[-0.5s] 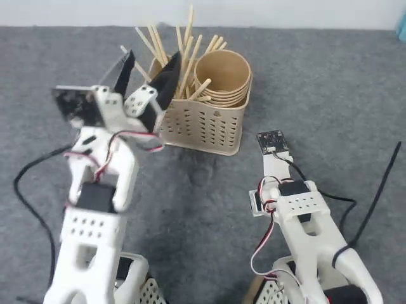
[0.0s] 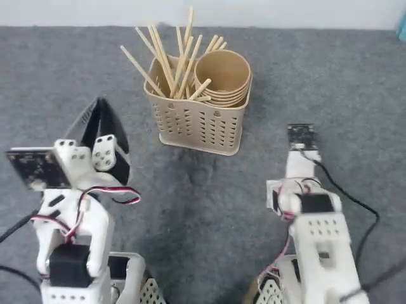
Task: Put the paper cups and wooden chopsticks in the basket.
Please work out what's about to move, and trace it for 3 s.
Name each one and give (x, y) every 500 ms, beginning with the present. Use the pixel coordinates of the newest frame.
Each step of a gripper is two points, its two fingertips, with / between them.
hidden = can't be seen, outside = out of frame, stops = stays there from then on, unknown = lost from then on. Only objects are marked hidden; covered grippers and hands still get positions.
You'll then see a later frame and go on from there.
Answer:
left gripper: (98, 98)/(103, 98) (103, 127)/(106, 127) (112, 151)/(115, 151) (119, 184)/(122, 185) (119, 189)/(122, 189) stops
right gripper: (288, 191)/(292, 191) (294, 189)/(298, 189) (294, 198)/(297, 198) (291, 210)/(295, 210) stops

